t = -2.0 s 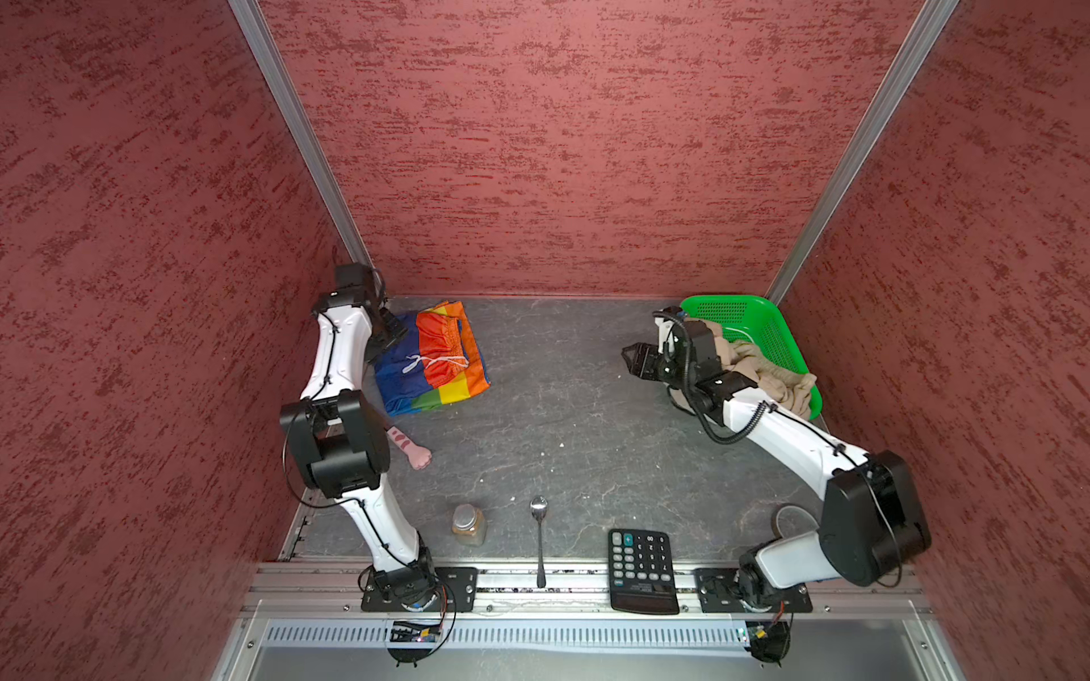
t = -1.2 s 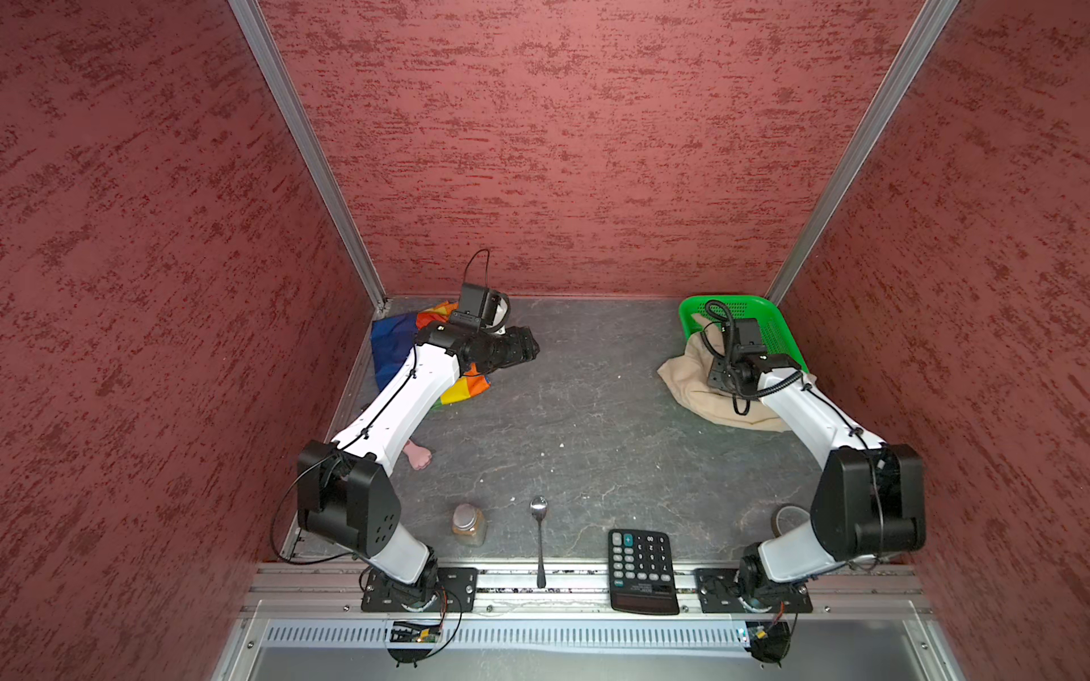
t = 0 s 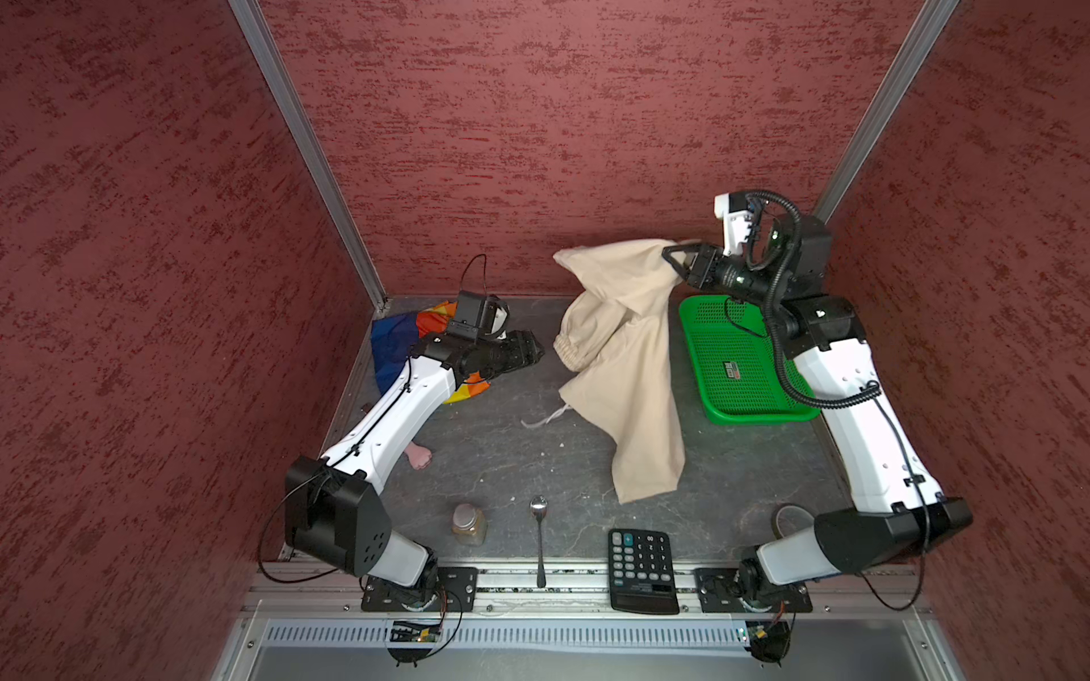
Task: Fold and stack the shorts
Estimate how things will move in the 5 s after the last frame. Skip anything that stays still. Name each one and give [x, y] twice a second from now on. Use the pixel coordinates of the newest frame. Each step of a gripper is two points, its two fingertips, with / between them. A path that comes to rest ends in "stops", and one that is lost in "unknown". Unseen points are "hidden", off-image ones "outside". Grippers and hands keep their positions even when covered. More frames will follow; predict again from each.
beige drawstring shorts: [625, 356] [632, 429] [632, 429] [588, 395] [533, 352] [542, 379] [502, 386] [491, 401] [491, 405] [491, 404] [537, 341]
robot's left gripper: [514, 361]/[543, 351] [513, 372]/[542, 361] [541, 408]/[567, 401] [549, 357]/[549, 357] [569, 263]/[569, 263] [555, 302]/[556, 302] [440, 327]/[440, 327] [418, 354]/[418, 354] [423, 354]/[423, 353] [426, 354]/[426, 354] [445, 287]/[446, 287]
robot's right gripper: [665, 251]/[672, 252] [661, 322]/[689, 327] [641, 343]/[668, 345] [638, 343]/[664, 346] [637, 339]/[661, 342] [638, 325]/[665, 327] [596, 347]/[619, 346] [570, 356]/[594, 351] [577, 364]/[598, 362] [576, 363]/[577, 363] [661, 262]/[662, 263]

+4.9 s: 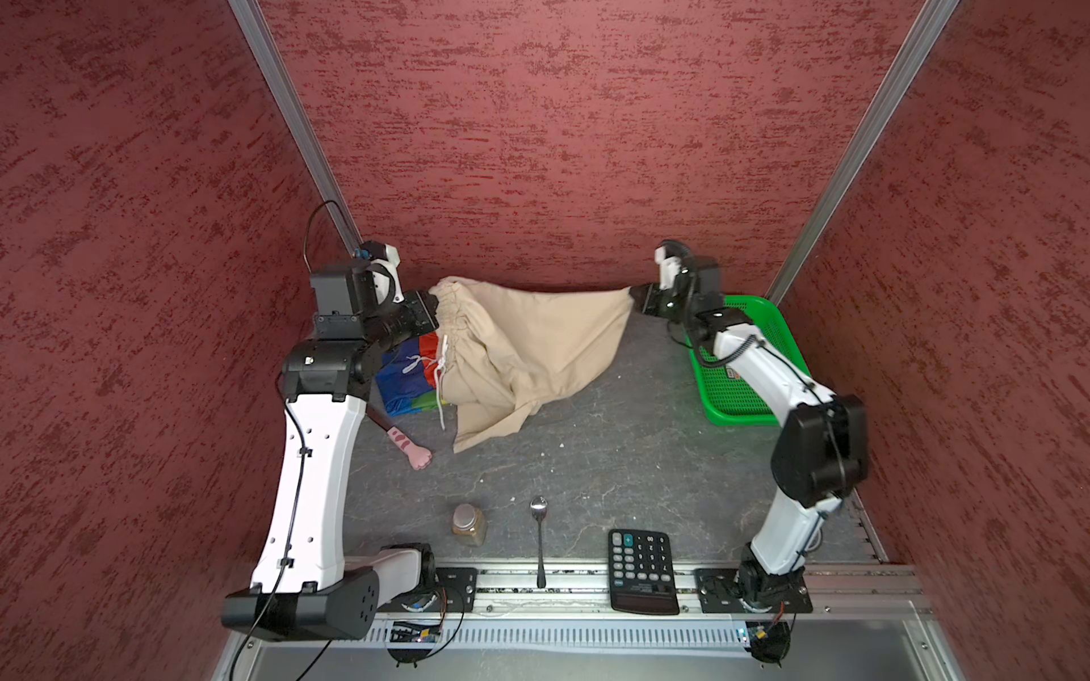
beige drawstring shorts: [523, 349] [631, 289] [704, 292] [607, 404] [569, 388] [569, 393] [569, 395] [569, 395] [569, 395] [569, 394] [570, 371]
robot's left gripper: [436, 299]/[437, 299] [498, 237]/[499, 237] [500, 251]/[500, 251] [480, 323]/[481, 323] [479, 329]/[479, 329] [456, 322]/[482, 304] [453, 395]/[466, 387] [459, 440]/[479, 430] [468, 439]/[483, 432] [480, 428]/[481, 428] [477, 411]/[477, 411]
robot's right gripper: [632, 289]/[633, 289] [828, 169]/[829, 169] [994, 97]/[995, 98] [696, 257]/[697, 258] [659, 270]/[662, 271] [651, 272]/[674, 276] [634, 363]/[660, 361] [618, 472]/[645, 460] [624, 517]/[648, 501] [630, 512]/[635, 510] [649, 466]/[650, 466]

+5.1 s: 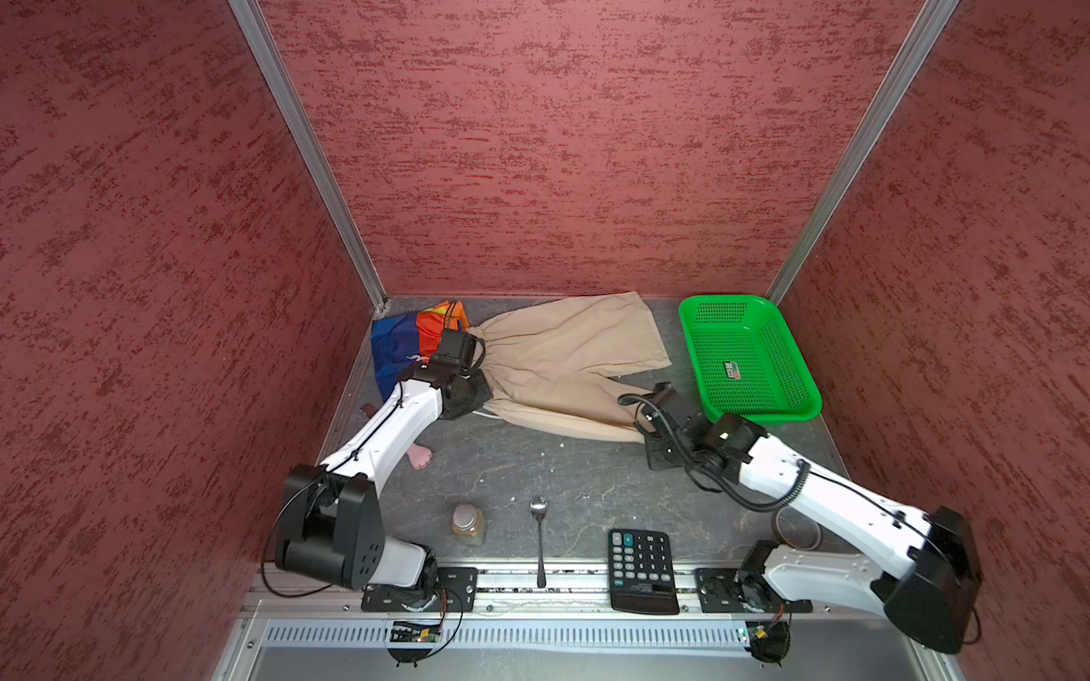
robot's left gripper: [477, 400]/[477, 400] [479, 407]/[480, 407] [467, 374]/[468, 373] [471, 343]/[472, 343] [471, 349]/[471, 349] [463, 369]/[464, 369] [471, 364]/[471, 364] [486, 344]/[487, 344] [471, 340]/[497, 326] [494, 350]/[502, 348] [451, 396]/[479, 378]
robot's right gripper: [657, 447]/[658, 446] [683, 412]/[684, 412] [678, 360]/[680, 360] [666, 312]/[668, 312] [677, 319]/[679, 319] [673, 355]/[674, 355] [654, 358]/[655, 358] [649, 341]/[650, 341] [643, 323]/[665, 323] [638, 337]/[639, 337] [516, 407]/[540, 390]

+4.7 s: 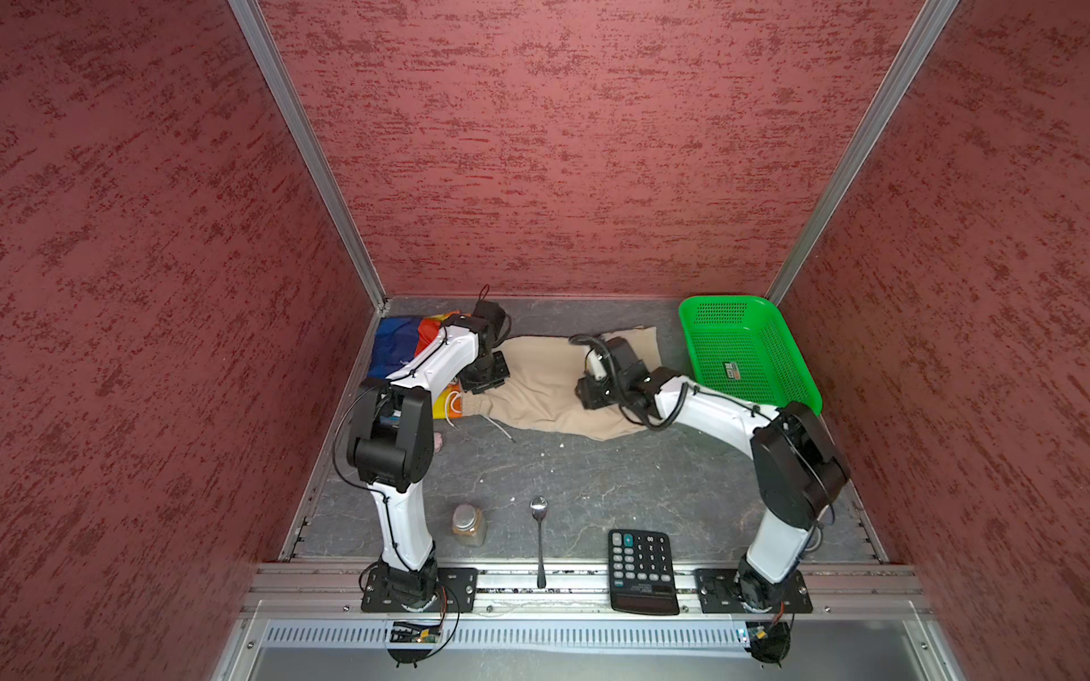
robot's left gripper: [483, 390]/[494, 386] [447, 412]/[474, 391] [434, 416]/[462, 384] [451, 426]/[477, 395] [478, 421]/[501, 391] [490, 406]/[505, 382] [499, 389]/[501, 387] [483, 360]/[485, 358] [484, 322]/[486, 321] [513, 333]/[515, 333] [567, 346]/[569, 346]
robot's right gripper: [575, 392]/[596, 386] [497, 408]/[522, 383] [478, 430]/[497, 401] [499, 405]/[500, 405] [507, 412]/[508, 412] [507, 416]/[508, 416] [511, 417]/[528, 410] [572, 402]/[573, 402] [538, 426]/[539, 426] [608, 399]/[609, 399] [621, 428]/[621, 429]

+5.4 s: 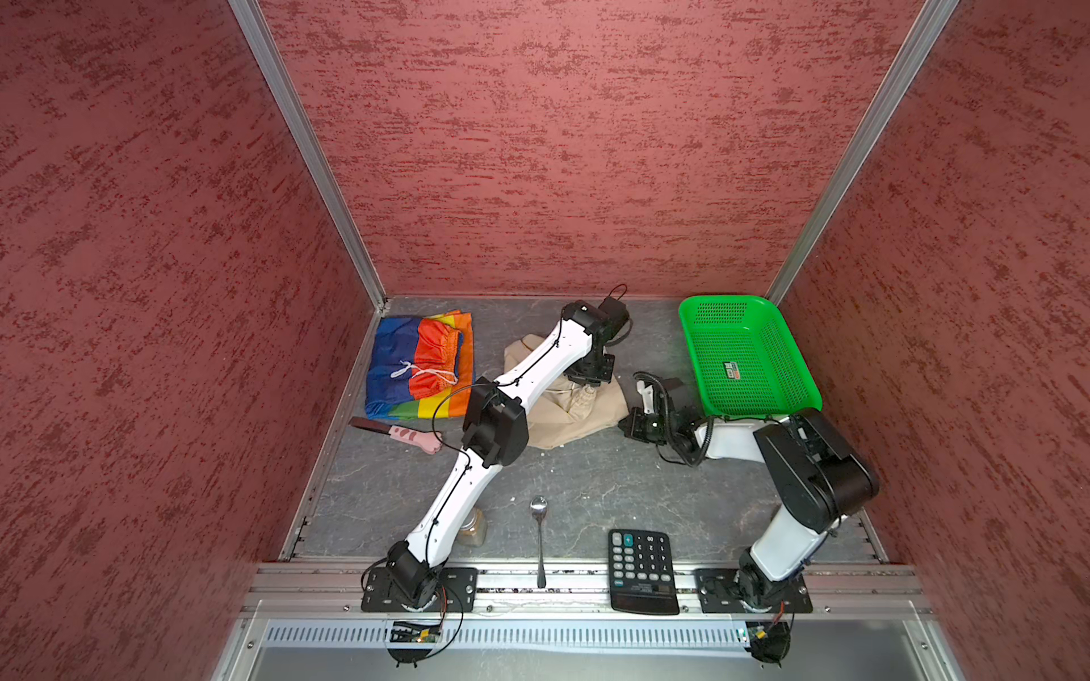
robot's left gripper: [587, 384]/[593, 385] [583, 372]/[612, 372] [512, 394]/[532, 386] [523, 417]/[542, 409] [524, 428]/[541, 420] [527, 428]/[544, 420] [530, 427]/[547, 419] [533, 427]/[548, 419] [538, 424]/[554, 416] stops
robot's right gripper: [620, 425]/[620, 425] [627, 430]/[628, 430] [589, 366]/[612, 362] [566, 371]/[582, 365] [597, 349]/[598, 349] [565, 360]/[585, 353] [555, 372]/[567, 367] [582, 349]/[583, 349] [605, 338]/[615, 340] [612, 320]/[625, 321] [600, 388]/[603, 389]

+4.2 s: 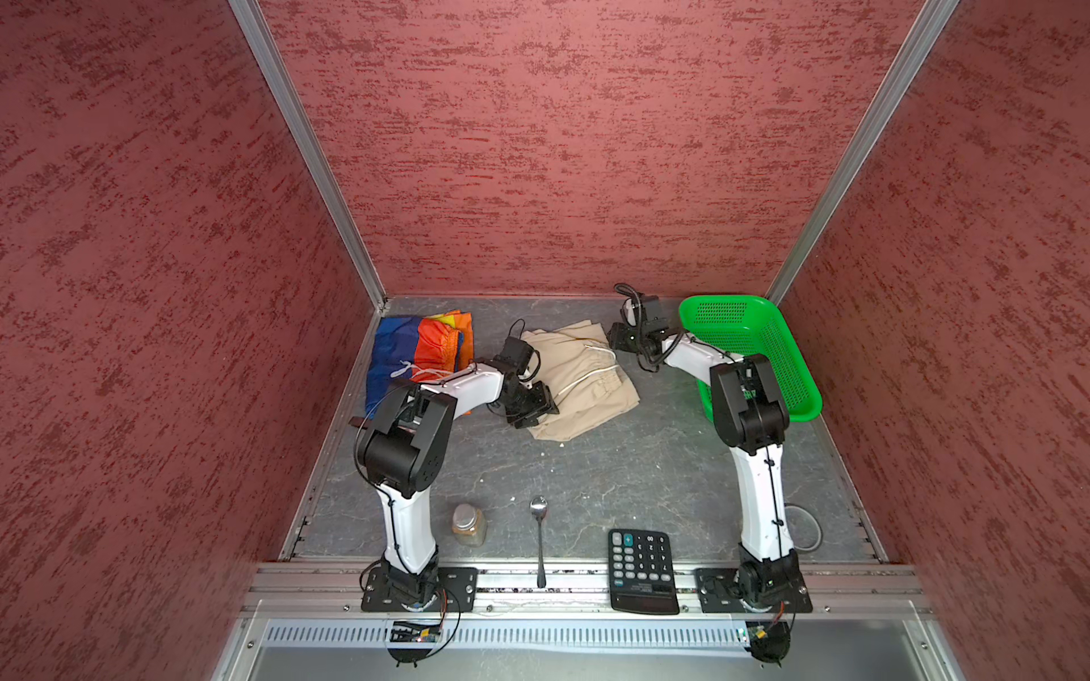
beige drawstring shorts: [577, 381] [577, 382] [576, 383] [576, 383] [576, 383] [559, 373] [532, 357] [497, 360] [461, 367] [445, 369] [443, 369]
robot's left gripper: [539, 424]/[558, 414] [540, 427]/[561, 418] [539, 427]/[561, 418] [501, 394]/[521, 382] [513, 410]/[534, 395] [535, 394]/[535, 394] [511, 335]/[511, 335] [451, 332]/[452, 332] [387, 366]/[414, 350] [413, 338]/[413, 337] [428, 368]/[428, 367]
robot's right gripper: [609, 334]/[626, 337] [596, 351]/[602, 352] [602, 387]/[606, 388] [608, 358]/[618, 357] [612, 363]/[621, 363] [611, 368]/[620, 368] [611, 376]/[620, 376] [610, 385]/[618, 385] stops

